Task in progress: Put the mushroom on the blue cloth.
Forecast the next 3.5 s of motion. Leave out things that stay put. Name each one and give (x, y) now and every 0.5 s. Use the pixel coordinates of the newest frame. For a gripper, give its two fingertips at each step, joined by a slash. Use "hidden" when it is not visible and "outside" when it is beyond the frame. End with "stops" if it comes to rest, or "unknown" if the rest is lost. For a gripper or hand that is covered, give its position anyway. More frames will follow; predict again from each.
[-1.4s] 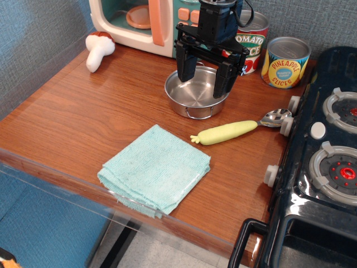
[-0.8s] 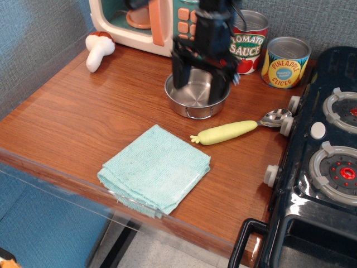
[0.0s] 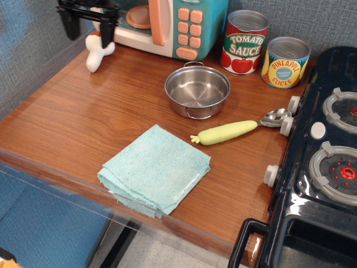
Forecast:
white and brown toy mushroom: (99, 49) (99, 49) (99, 49) (99, 46) (136, 77) (174, 119) (172, 141) (162, 157)
black robot gripper: (73, 39)/(105, 47) (70, 49)/(101, 57) (82, 63)/(106, 69) (86, 65)/(100, 69) (120, 97)/(134, 103) (152, 145)/(167, 152) (141, 150)/(167, 164) (121, 143)/(159, 165)

